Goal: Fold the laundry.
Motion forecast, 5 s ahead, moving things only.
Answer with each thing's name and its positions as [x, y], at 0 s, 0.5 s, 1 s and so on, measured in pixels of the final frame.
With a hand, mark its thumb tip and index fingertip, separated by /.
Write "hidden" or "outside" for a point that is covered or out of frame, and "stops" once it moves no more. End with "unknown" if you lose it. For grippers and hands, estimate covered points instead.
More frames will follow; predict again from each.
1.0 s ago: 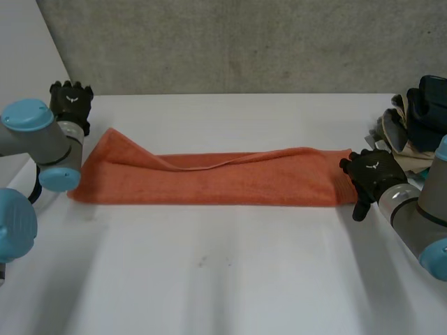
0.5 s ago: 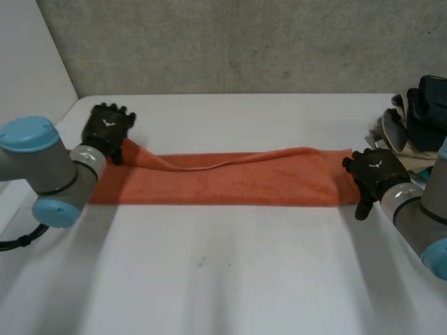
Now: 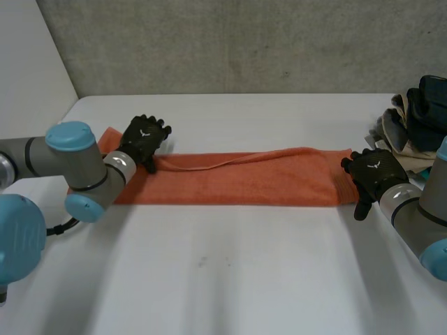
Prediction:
orange towel: [213, 177] [213, 177] [213, 176] [213, 175] [214, 175] [235, 179] [249, 185] [209, 184] [206, 184] [207, 183] [232, 193]
left black-gloved robot hand: [152, 172]/[168, 129] [135, 146]/[146, 101] [145, 142]/[155, 99] [155, 139]/[164, 97] [152, 165]/[166, 118] [125, 170]/[139, 115] [93, 170]/[104, 108] [92, 167]/[99, 106] [171, 197]/[187, 142] [178, 192]/[194, 141] [147, 178]/[160, 123]
right black-gloved robot hand: [359, 218]/[344, 163] [360, 219]/[345, 164] [359, 219]/[344, 164] [358, 220]/[344, 165] [359, 211]/[345, 163] [381, 188]/[364, 156] [349, 174]/[323, 139] [210, 178]/[170, 127] [255, 218]/[232, 163] [270, 217]/[254, 177] [303, 225]/[284, 187]

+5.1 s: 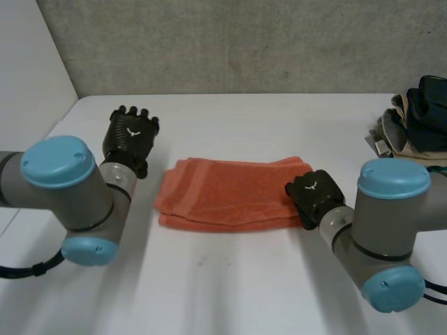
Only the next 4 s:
orange towel: [236, 194] [266, 205] [246, 209] [243, 211] [243, 211] [238, 204] [238, 190] [296, 97] [394, 56]
left black-gloved robot hand: [142, 177]/[156, 121] [155, 174]/[168, 108] [187, 140]/[197, 68] [204, 231]/[214, 172] [213, 190]/[242, 126] [215, 198]/[253, 135] [213, 201]/[256, 138] [206, 190]/[247, 124] [203, 183]/[243, 116]
right black-gloved robot hand: [308, 227]/[288, 188] [309, 207]/[281, 168] [277, 196]/[260, 131] [276, 227]/[258, 174] [279, 223]/[256, 162] [267, 233]/[245, 179] [266, 220]/[244, 175] [332, 113]/[313, 80] outside

